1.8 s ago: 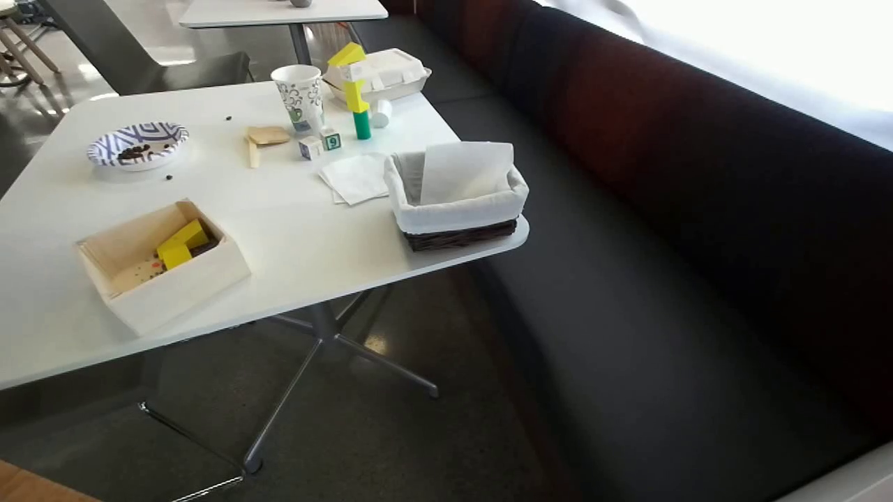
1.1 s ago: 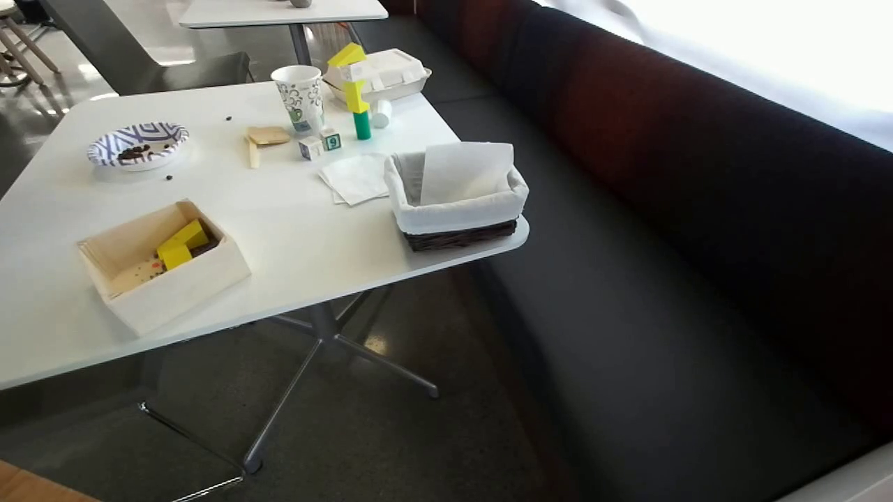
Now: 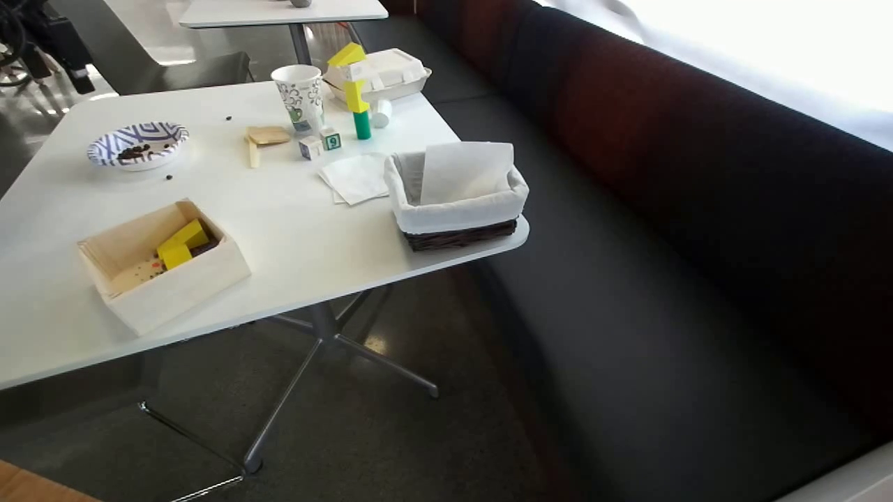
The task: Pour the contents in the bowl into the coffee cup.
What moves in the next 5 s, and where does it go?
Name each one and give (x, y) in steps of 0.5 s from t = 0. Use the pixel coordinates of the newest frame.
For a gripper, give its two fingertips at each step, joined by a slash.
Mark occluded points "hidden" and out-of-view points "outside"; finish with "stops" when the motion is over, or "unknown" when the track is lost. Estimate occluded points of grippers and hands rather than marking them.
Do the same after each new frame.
blue and white patterned paper bowl: (138, 146) (138, 146) (138, 146) (138, 146) (138, 146) (141, 144) (138, 136) (131, 121) (125, 101) (133, 90) (163, 58)
pile of dark coffee beans: (138, 152) (138, 152) (138, 152) (138, 152) (138, 152) (139, 150) (134, 144) hidden hidden hidden (164, 66)
gripper: (86, 92)/(45, 78) (94, 100)/(56, 90) (112, 117)/(80, 108) (130, 128)/(101, 119) (140, 138)/(115, 130) (138, 143)/(130, 140) (131, 135)/(130, 135) (114, 112)/(112, 112) (112, 98)/(110, 98) (120, 95)/(119, 95) (149, 55)/(147, 55)

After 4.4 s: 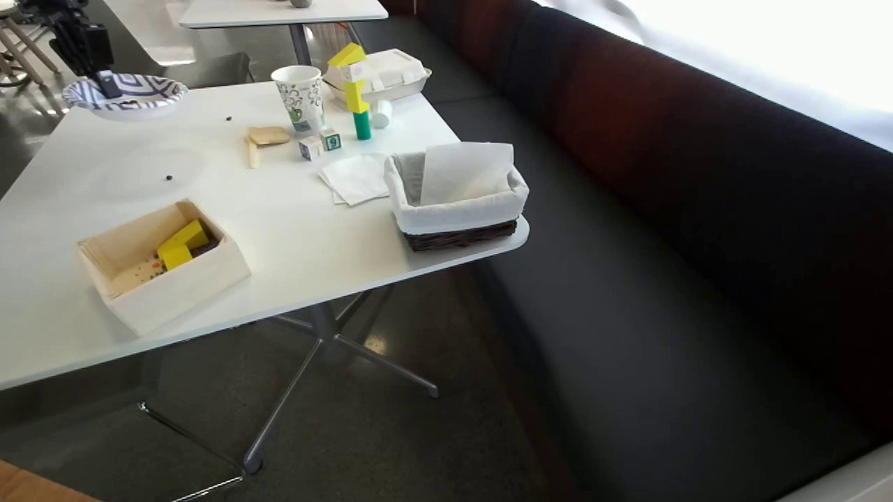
blue and white patterned paper bowl: (126, 96) (162, 66) (165, 27) (167, 17) (167, 15) (182, 6) (210, 4) (223, 4) (232, 4) (239, 3) (254, 8)
pile of dark coffee beans: hidden (164, 74) (160, 35) (195, 34) (202, 33) (213, 22) (239, 20) (251, 21) (256, 22) (262, 20) (275, 28)
gripper: (114, 97)/(113, 98) (149, 64)/(147, 64) (146, 17)/(143, 16) outside outside outside outside outside outside outside outside

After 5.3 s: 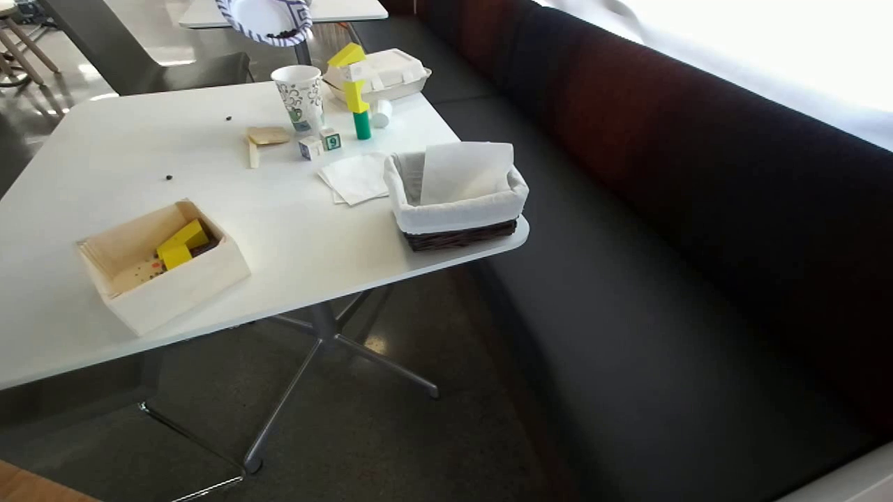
pile of dark coffee beans: (285, 33) (290, 45) (285, 47) (283, 48) stops

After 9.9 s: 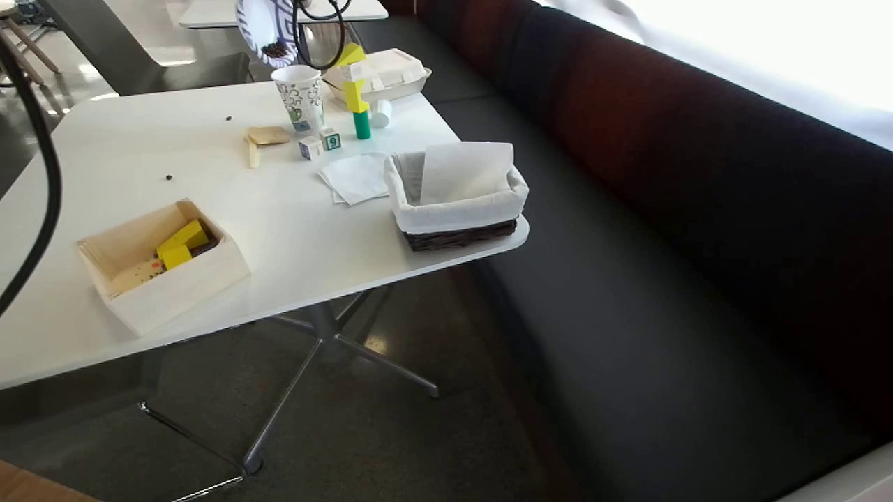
blue and white patterned paper bowl: (266, 24) (268, 27) (268, 28) (265, 27) (262, 25) (261, 25) (258, 20) (255, 15) (253, 10) stops

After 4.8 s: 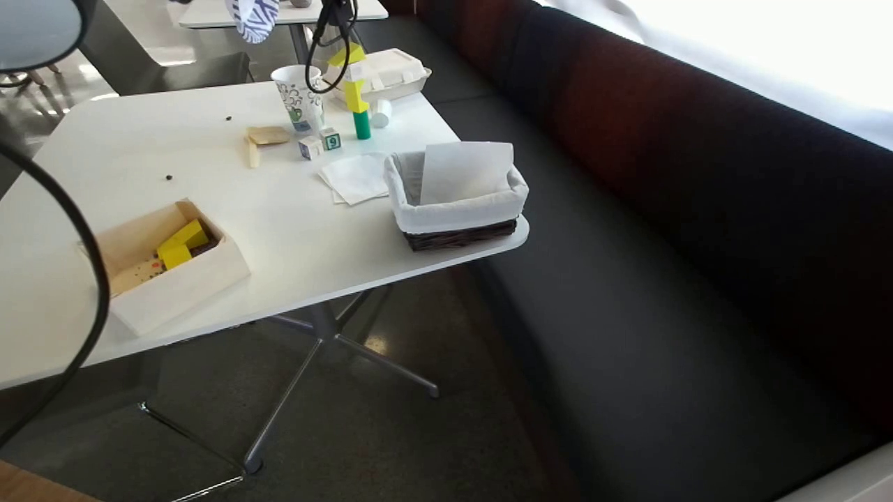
blue and white patterned paper bowl: (251, 6) (248, 3) (245, 1) (243, 0) hidden (245, 4) (249, 18) (252, 31) (255, 45) (249, 53) (242, 55)
gripper: outside outside outside outside outside outside outside (234, 23)/(231, 22) (238, 41)/(235, 41) (222, 58)/(220, 58) (218, 57)/(215, 57)

